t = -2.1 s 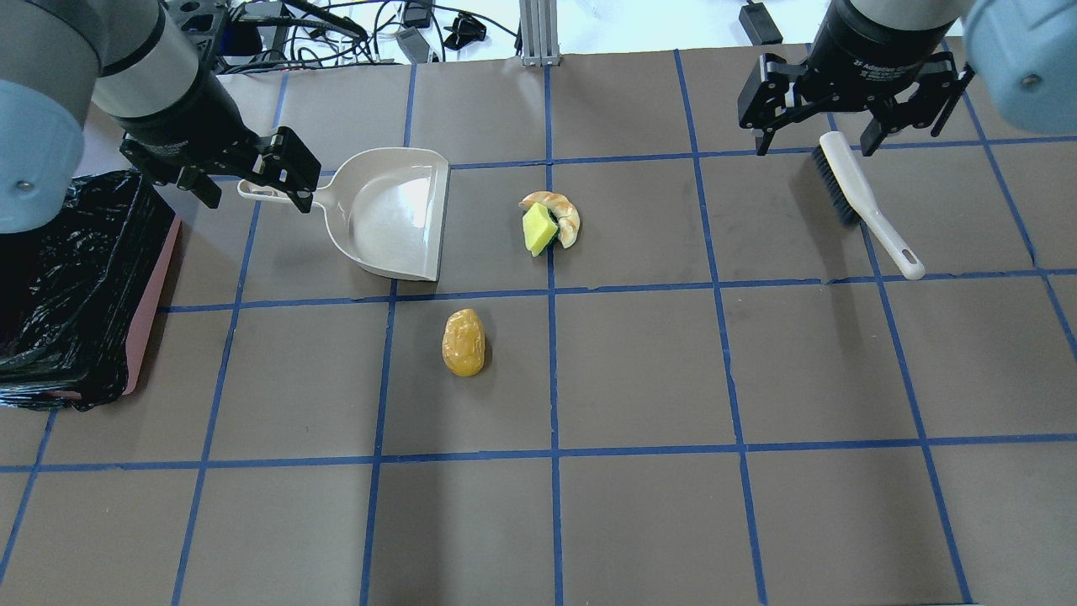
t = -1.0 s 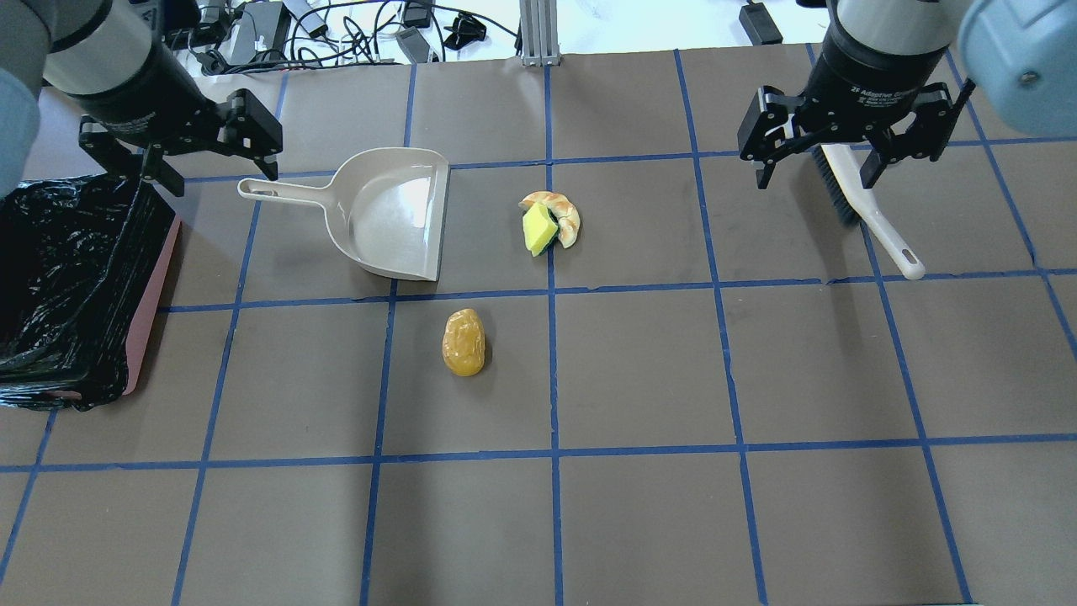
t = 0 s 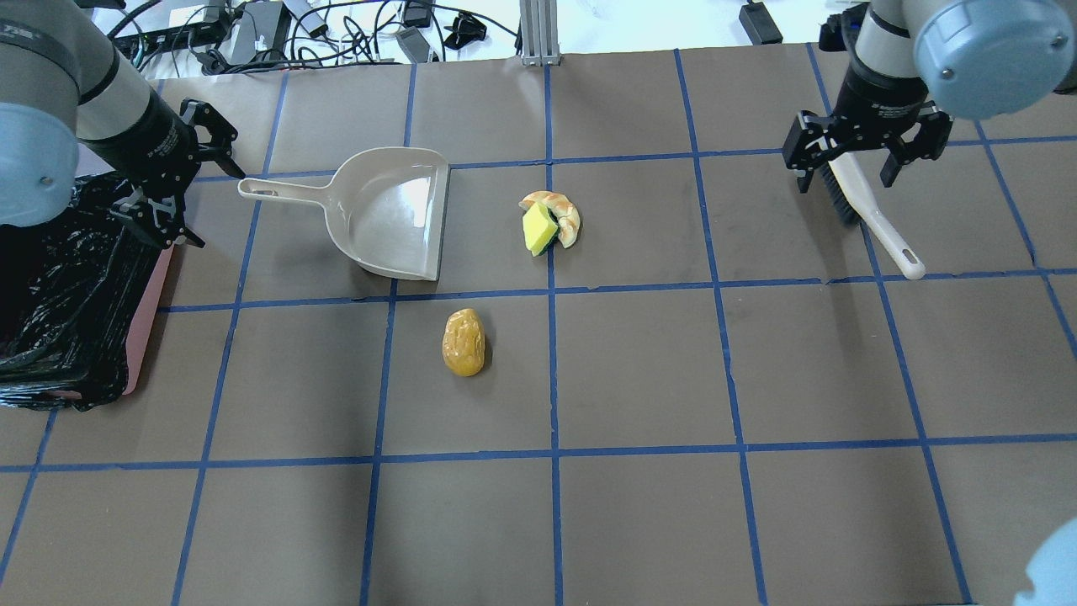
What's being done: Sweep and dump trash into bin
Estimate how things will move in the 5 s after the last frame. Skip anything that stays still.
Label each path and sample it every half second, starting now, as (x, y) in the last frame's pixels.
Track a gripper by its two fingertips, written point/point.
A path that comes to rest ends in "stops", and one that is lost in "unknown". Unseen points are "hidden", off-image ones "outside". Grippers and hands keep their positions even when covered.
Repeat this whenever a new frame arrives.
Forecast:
beige dustpan: (375, 209) (375, 209) (375, 209) (375, 209) (375, 209) (377, 203) (381, 192) (401, 182) (421, 192) stops
white hand brush with black bristles: (862, 199) (862, 199) (862, 199) (862, 199) (864, 191) (828, 191) (757, 202) (683, 222) (601, 231) (531, 232) (468, 225)
yellow and green sponge: (538, 229) (538, 229) (538, 229) (538, 229) (538, 229) (538, 229) (538, 229) (538, 229) (537, 229) (487, 218) (415, 208)
curved croissant: (555, 215) (555, 215) (555, 215) (555, 215) (555, 215) (555, 215) (555, 215) (555, 215) (552, 215) (503, 208) (438, 205)
robot's left gripper: (200, 243)/(237, 181) (244, 233)/(261, 174) (270, 211)/(278, 155) (271, 207)/(279, 155) (268, 215)/(276, 166) (276, 214)/(282, 179) (285, 196)/(287, 177) (306, 177)/(308, 158) (330, 194)/(332, 175) stops
robot's right gripper: (804, 188)/(881, 183) (870, 200)/(937, 187) (870, 255)/(930, 240) (875, 266)/(925, 253) (893, 254)/(910, 250) (881, 238)/(900, 235) (752, 252)/(772, 253) (663, 280)/(681, 284) (585, 287)/(602, 292) (524, 288)/(541, 291) (468, 285)/(485, 284)

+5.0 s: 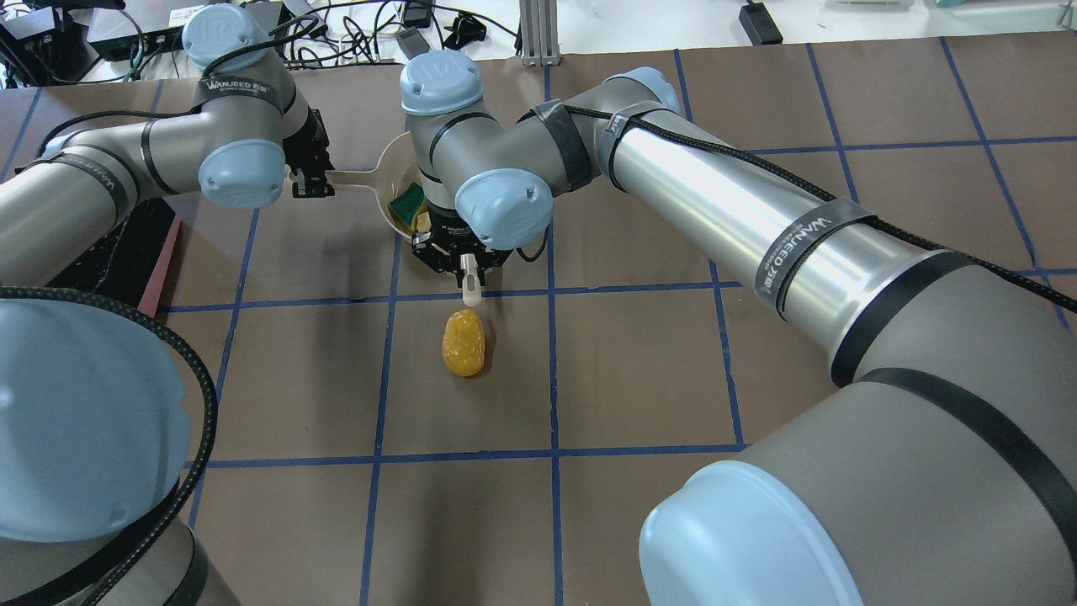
beige dustpan: (421, 187) (419, 185) (415, 191) (393, 206) (363, 243) (362, 287) (367, 315) (369, 312) (370, 309) (375, 299) (376, 284)
white hand brush with black bristles: (463, 224) (455, 207) (499, 170) (584, 198) (579, 307) (515, 387) (468, 404) (478, 358) (487, 311) (552, 241) (630, 204)
yellow and green sponge: (409, 207) (409, 206) (405, 207) (379, 223) (351, 259) (349, 303) (353, 332) (355, 328) (357, 325) (363, 314) (363, 300)
curved croissant: (433, 205) (433, 202) (428, 202) (405, 218) (377, 255) (376, 301) (380, 330) (383, 325) (386, 320) (390, 311) (391, 295)
golden oval potato: (465, 342) (465, 342) (465, 342) (465, 342) (465, 342) hidden hidden hidden (427, 298) (442, 294) (453, 277)
robot's left gripper: (329, 194)/(330, 176) (326, 188)/(328, 170) (320, 185)/(323, 166) (293, 195)/(297, 177) (262, 236)/(268, 217) (266, 289)/(273, 269) (268, 304)/(274, 284) (268, 304)/(274, 283) (270, 299)/(277, 279) (275, 287)/(281, 266) (276, 277)/(283, 257)
robot's right gripper: (466, 284)/(483, 282) (458, 268)/(476, 264) (502, 231)/(521, 227) (579, 256)/(600, 256) (527, 389)/(544, 396) (444, 475)/(459, 487) (406, 449)/(422, 458) (393, 414)/(412, 416) (434, 379)/(453, 381) (545, 300)/(565, 301) (627, 267)/(647, 266)

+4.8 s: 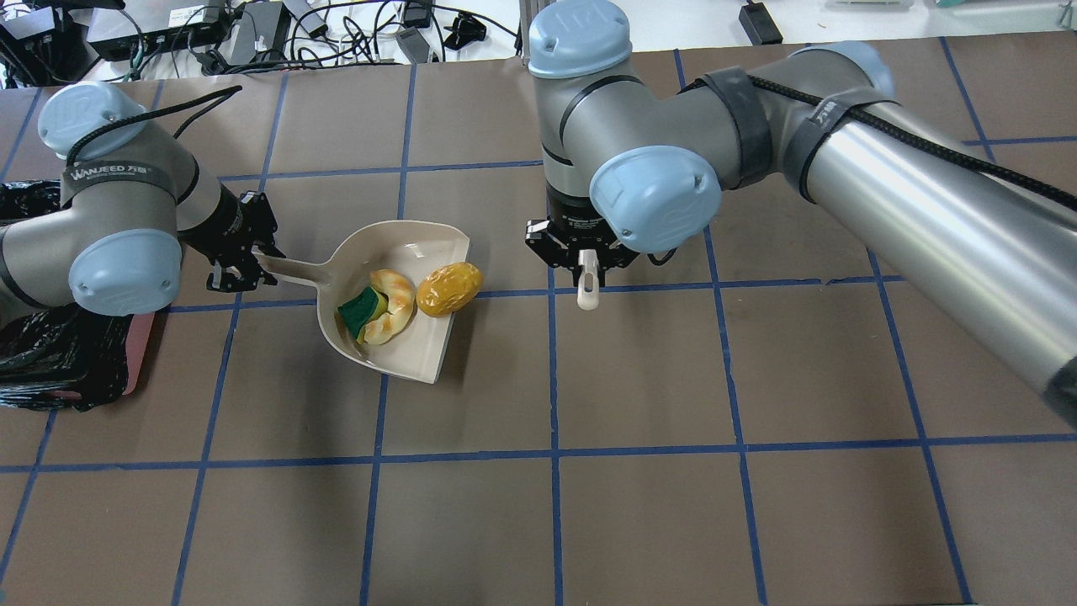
beige dustpan: (375, 295) (377, 269) (376, 222) (383, 174) (391, 124) (390, 96) (363, 93) (282, 83) (182, 82) (101, 92) (37, 113)
white hand brush with black bristles: (589, 219) (670, 191) (721, 175) (784, 164) (845, 155) (863, 170) (868, 191) (868, 199) (866, 212) (870, 219) (872, 222)
yellow and green sponge: (362, 310) (363, 286) (361, 244) (370, 201) (380, 157) (382, 129) (353, 126) (274, 116) (173, 114) (90, 132) (47, 141)
curved croissant: (390, 305) (392, 281) (392, 237) (400, 193) (409, 148) (410, 117) (382, 115) (302, 104) (202, 103) (120, 124) (46, 154)
golden oval potato: (449, 288) (456, 261) (457, 212) (451, 155) (445, 95) (441, 56) (412, 54) (328, 42) (227, 42) (144, 65) (69, 101)
robot's left gripper: (274, 282)/(281, 262) (272, 262)/(279, 241) (267, 222)/(274, 200) (270, 192)/(274, 168) (288, 171)/(288, 147) (298, 157)/(295, 134) (261, 151)/(258, 128) (178, 150)/(172, 127) (78, 145)/(72, 121) outside outside
robot's right gripper: (585, 280)/(605, 280) (661, 256)/(681, 255) (728, 239)/(748, 237) (797, 231)/(817, 227) (863, 219)/(882, 215) (878, 234)/(898, 231) (885, 251)/(904, 249) (884, 254)/(903, 252) (878, 261)/(910, 258) (876, 257)/(926, 251) (911, 200)/(990, 186)

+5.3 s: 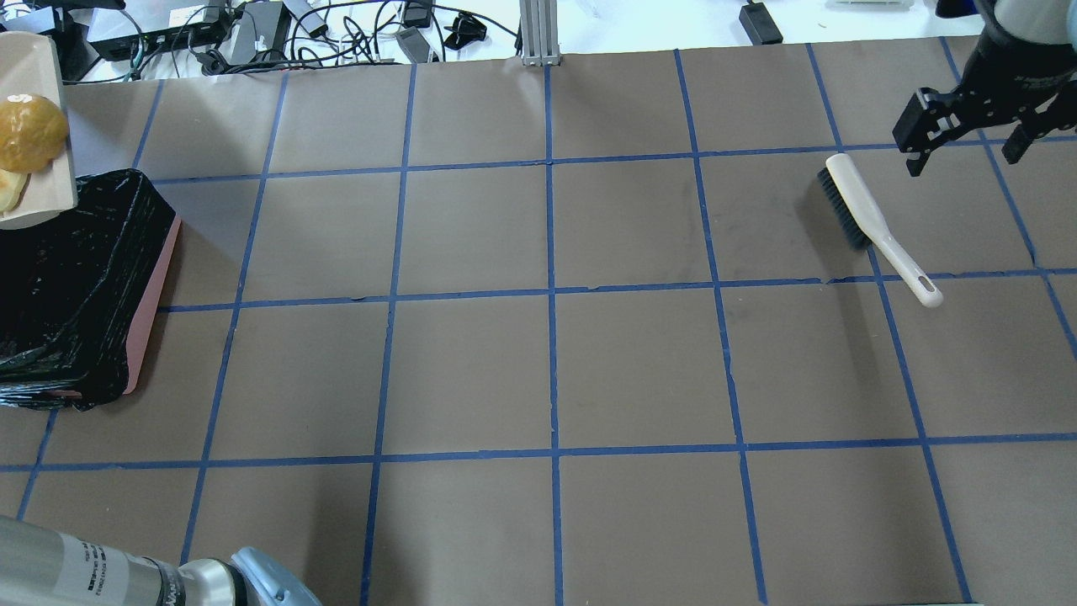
beige dustpan: (8, 135) (4, 170) (5, 199) (10, 214) (24, 191) (22, 184) (18, 163) (19, 147) (22, 143) (24, 147) (40, 148)
yellow and green sponge: hidden hidden hidden hidden hidden (1, 230) hidden (2, 190) (80, 222) (100, 223) (103, 222)
curved croissant: (5, 180) hidden hidden (0, 222) (14, 199) (31, 268) (51, 318) (57, 332) stops
golden oval potato: (27, 133) (2, 226) (3, 260) (7, 276) (17, 263) hidden hidden hidden hidden hidden hidden
robot's right gripper: (917, 171)/(1006, 159) (819, 143)/(916, 144) (789, 149)/(887, 153) (750, 119)/(840, 132) stops

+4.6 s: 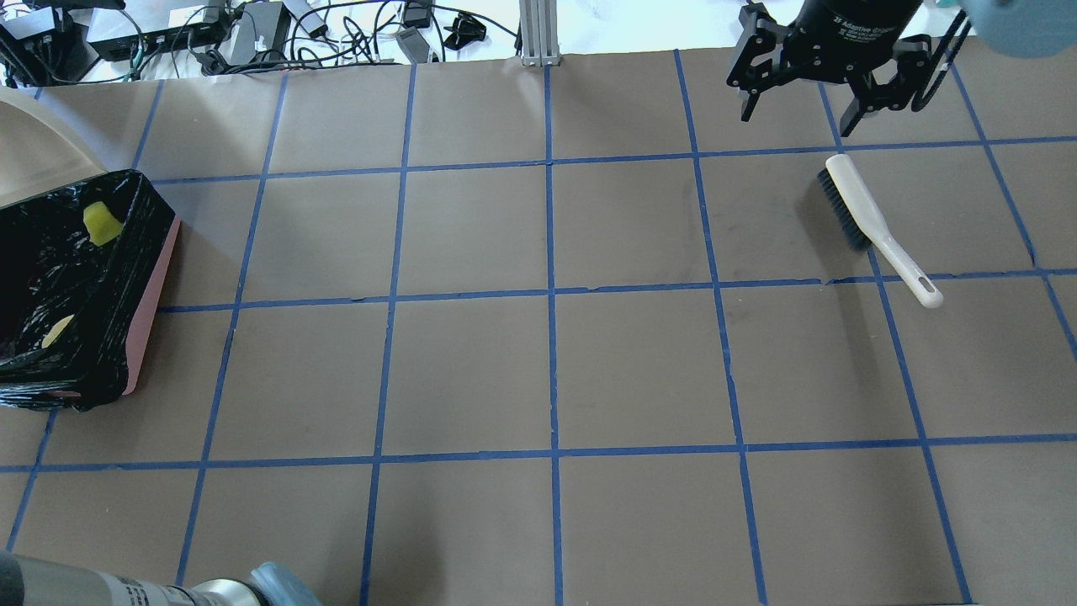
beige dustpan: (25, 148) (45, 148) (149, 162) (264, 177) (345, 193) (359, 200) (370, 202) (381, 206) stops
robot's left gripper: outside outside (70, 89)/(80, 66) (180, 151)/(187, 129) (240, 185)/(244, 165) (257, 196)/(261, 177) (271, 200)/(274, 181) (287, 205)/(290, 187) (285, 201)/(289, 184) (271, 201)/(277, 175) (243, 165)/(271, 121)

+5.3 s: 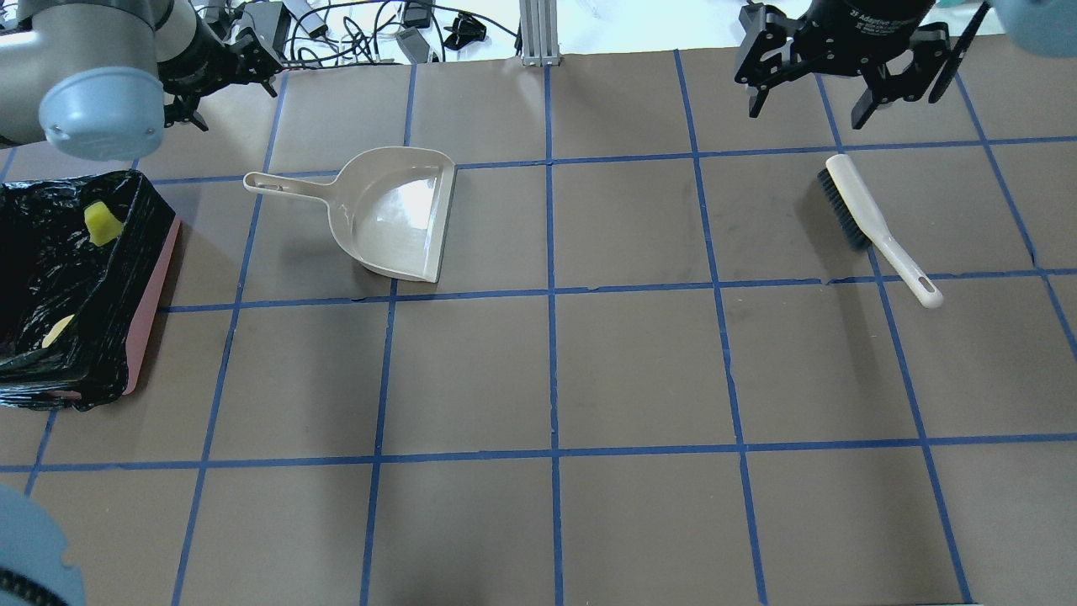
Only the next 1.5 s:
robot's left gripper: (209, 126)/(271, 94) (199, 140)/(276, 128) (226, 160)/(308, 156) (233, 173)/(318, 171)
robot's right gripper: (756, 111)/(850, 122) (763, 103)/(859, 113) (769, 96)/(868, 106) (771, 94)/(871, 104)

